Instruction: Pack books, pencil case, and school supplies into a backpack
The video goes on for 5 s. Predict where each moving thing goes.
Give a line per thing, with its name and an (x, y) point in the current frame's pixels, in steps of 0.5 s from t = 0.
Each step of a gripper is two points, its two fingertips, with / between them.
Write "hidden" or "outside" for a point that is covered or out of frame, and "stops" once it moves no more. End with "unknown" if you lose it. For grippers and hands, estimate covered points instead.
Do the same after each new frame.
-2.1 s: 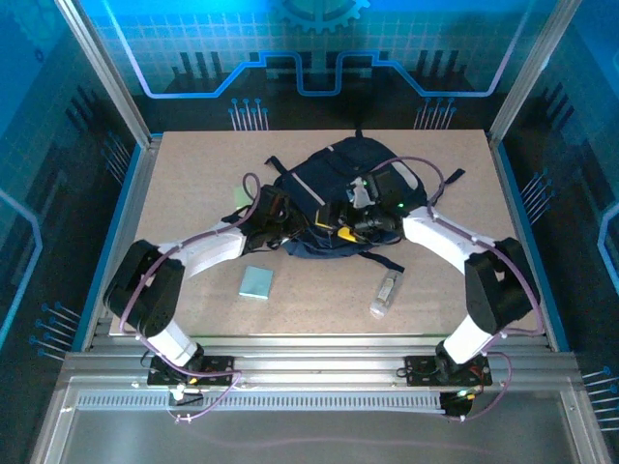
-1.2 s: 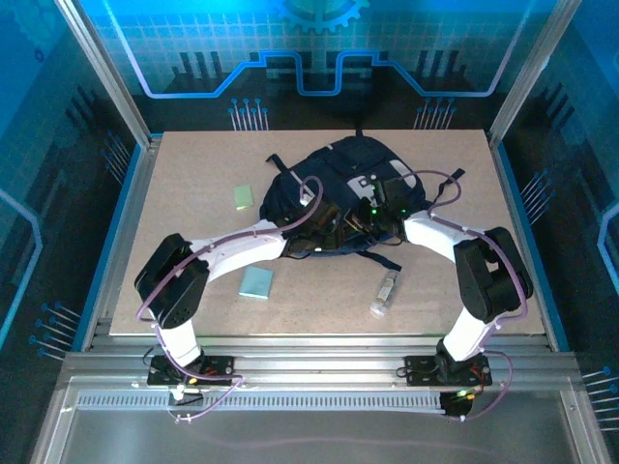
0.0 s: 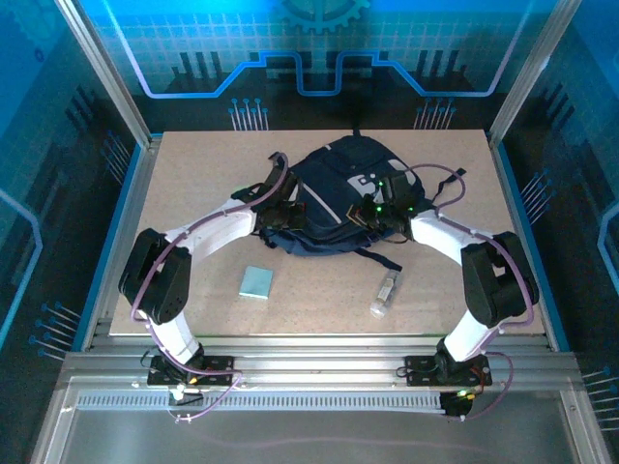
left gripper: (301, 221)/(299, 225) (318, 219)/(316, 223) (345, 216)/(343, 220) (354, 219)/(353, 223) (338, 222)/(336, 226) (302, 219)/(300, 223) (313, 217)/(311, 222) (343, 218)/(339, 227) (329, 212)/(324, 226) (318, 198)/(316, 212) (312, 189)/(311, 203)
right gripper: (348, 215)/(352, 218) (363, 198)/(367, 202) (373, 201)/(386, 213) (375, 213)/(385, 223) (372, 219)/(376, 223) (372, 215)/(375, 218) (366, 205)/(375, 215) (356, 206)/(367, 218) (359, 219)/(366, 225) (368, 239)/(384, 247) (374, 260)/(396, 269)

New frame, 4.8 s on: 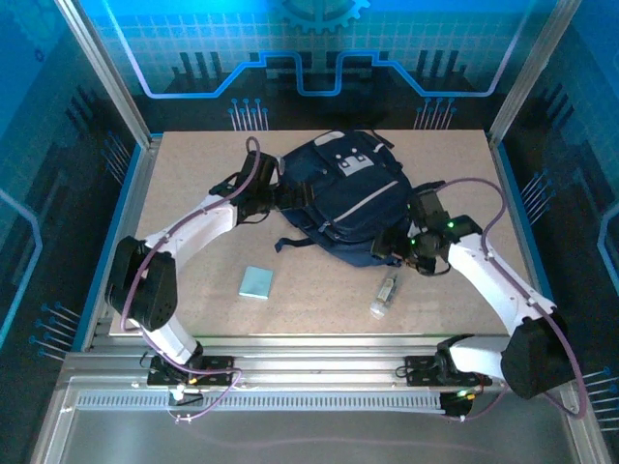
clear plastic pencil case: (386, 293) (388, 293) (392, 288) (403, 260) (421, 223) (424, 216) (415, 212) (384, 206) (367, 200) (355, 197) hidden
left gripper: (311, 189)/(310, 204) (312, 188)/(312, 202) (318, 187)/(318, 202) (345, 196)/(340, 211) (375, 218)/(365, 233) (378, 224)/(369, 236) (364, 218)/(361, 222) (358, 200)/(355, 204) (351, 193)/(348, 197) (346, 190)/(343, 194) (331, 203)/(327, 213)
right gripper: (373, 250)/(395, 261) (375, 273)/(398, 282) (380, 286)/(402, 293) (393, 255)/(409, 263) (411, 216)/(425, 229) (414, 209)/(428, 223) (406, 207)/(419, 220) (373, 201)/(387, 215) (359, 194)/(372, 207) (355, 188)/(368, 203) (359, 191)/(374, 205)

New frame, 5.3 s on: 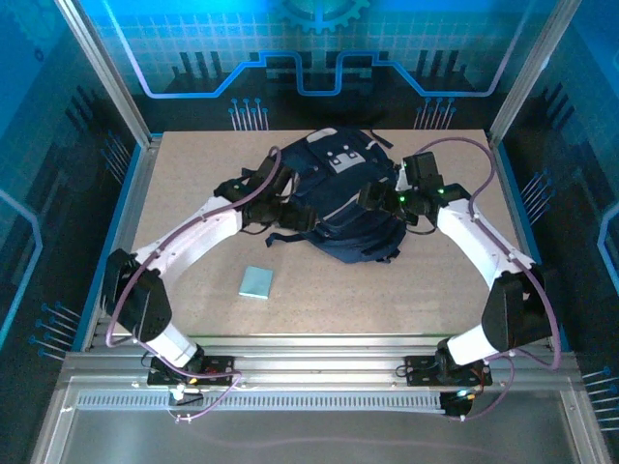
light blue notebook: (256, 282) (256, 281) (256, 280) (261, 269) (289, 217) (301, 215) (313, 213) (324, 211) (345, 205) (402, 200) (421, 210)
left gripper: (315, 215)/(311, 230) (298, 237)/(287, 247) (281, 259)/(262, 263) (273, 266)/(250, 268) (299, 212)/(288, 222) (309, 209)/(298, 221) (318, 205)/(308, 220) (328, 200)/(315, 218) (344, 188)/(325, 216) (370, 196)/(365, 212) (374, 220)/(364, 233)
right gripper: (359, 197)/(374, 208) (357, 200)/(373, 210) (355, 203)/(371, 213) (349, 206)/(365, 216) (328, 212)/(340, 223) (325, 212)/(335, 224) (322, 213)/(331, 225) (323, 212)/(330, 224) (347, 206)/(350, 212) (403, 203)/(406, 209) (422, 213)/(425, 220)

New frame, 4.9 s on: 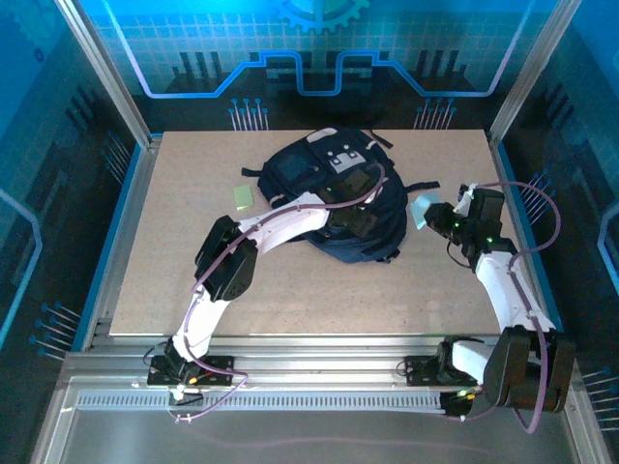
light blue notebook: (426, 210) (405, 213) (390, 209) (378, 201) (370, 195) (367, 193) (363, 192) hidden hidden hidden hidden
left gripper: (375, 222)/(365, 237) (368, 213)/(362, 220) (363, 205)/(359, 208) (360, 198)/(357, 201) (358, 193)/(355, 197) (357, 193)/(354, 197) (355, 193)/(352, 197) (343, 179)/(340, 193) (284, 173)/(270, 188) (259, 182)/(233, 193) (258, 188)/(230, 195)
right gripper: (426, 213)/(428, 219) (410, 214)/(413, 220) (395, 209)/(398, 215) (381, 200)/(384, 206) (374, 194)/(380, 202) (379, 192)/(389, 207) (384, 191)/(398, 212) (395, 181)/(406, 195) (394, 181)/(406, 193) (394, 183)/(405, 194) (392, 186)/(404, 198)

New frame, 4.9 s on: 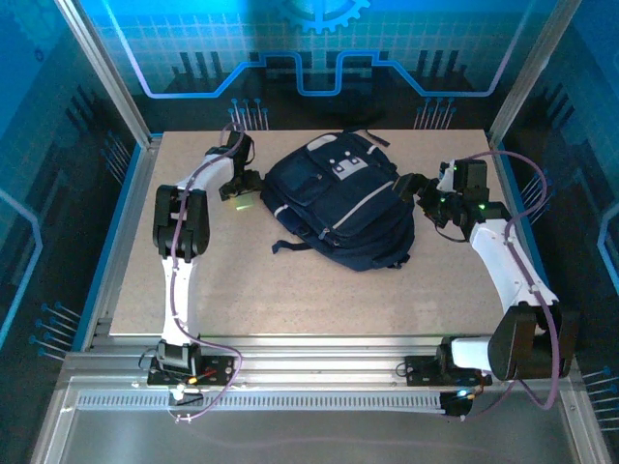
small green notepad: (243, 197) (245, 197) (274, 194) (297, 192) (308, 194) (339, 190) (400, 189) (422, 204) (400, 206) (377, 207) (372, 204)
left gripper: (259, 188)/(229, 195) (253, 190)/(235, 195) (277, 186)/(263, 198) (296, 184)/(286, 201) (308, 183)/(296, 206) (332, 181)/(320, 204) (367, 199)/(361, 215) (378, 226)/(369, 238) (367, 217)/(361, 226) (357, 209)/(354, 213) (354, 206)/(351, 209)
right gripper: (394, 186)/(405, 197) (388, 188)/(399, 199) (335, 193)/(347, 206) (305, 198)/(316, 211) (309, 201)/(315, 211) (337, 196)/(339, 202) (394, 198)/(397, 204) (414, 212)/(418, 217) (393, 212)/(397, 217) (372, 212)/(377, 217) (362, 207)/(367, 212)

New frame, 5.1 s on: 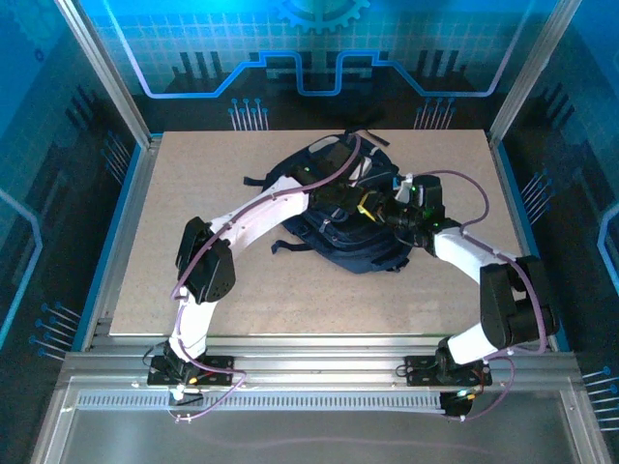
navy blue backpack: (341, 202) (343, 203) (344, 204) (345, 205) stops
small green notepad: (370, 203) (375, 206) (379, 208) (374, 212) (358, 216) (354, 214) (350, 213) hidden hidden hidden hidden
left gripper: (353, 205)/(350, 209) (353, 202)/(350, 205) (354, 198)/(351, 202) (354, 196)/(351, 200) (354, 195)/(351, 199) (354, 195)/(351, 199) (354, 195)/(351, 199) (342, 197)/(339, 203) (323, 199)/(319, 209) (304, 201)/(299, 215) (287, 213)/(284, 218)
right gripper: (360, 206)/(365, 212) (365, 209)/(369, 214) (369, 212)/(374, 217) (366, 213)/(371, 218) (353, 211)/(359, 218) (353, 211)/(358, 218) (353, 211)/(359, 219) (343, 214)/(354, 229) (330, 228)/(338, 238) (316, 243)/(322, 247) (324, 254)/(328, 257)

